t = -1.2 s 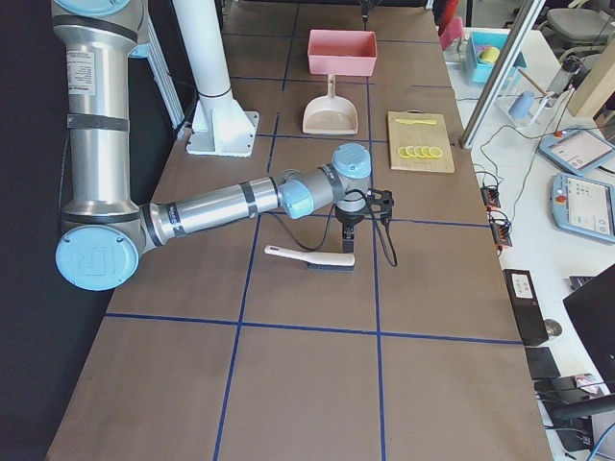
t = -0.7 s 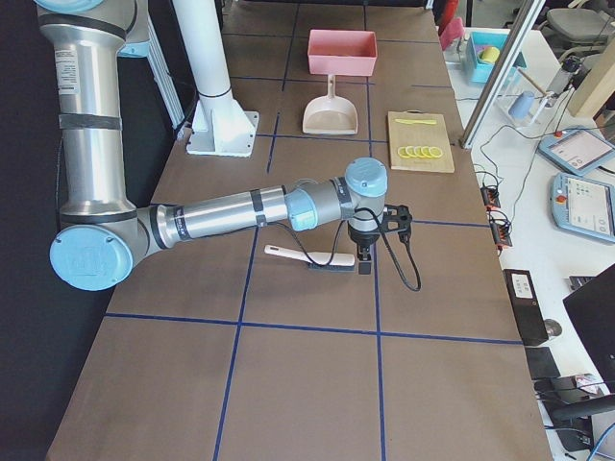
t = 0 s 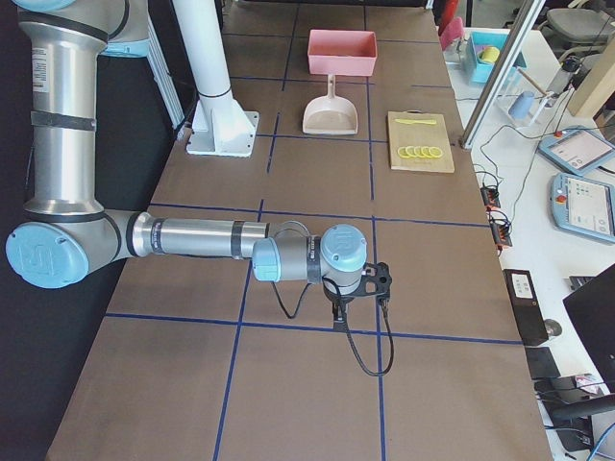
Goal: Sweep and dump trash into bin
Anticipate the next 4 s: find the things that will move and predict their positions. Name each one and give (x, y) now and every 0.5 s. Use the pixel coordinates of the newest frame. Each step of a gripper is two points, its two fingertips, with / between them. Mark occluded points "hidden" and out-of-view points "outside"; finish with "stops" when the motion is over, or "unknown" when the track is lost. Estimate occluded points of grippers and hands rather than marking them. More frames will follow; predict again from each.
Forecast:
robot's left gripper: outside/(361, 5) outside/(352, 2) outside outside outside/(343, 1) stops

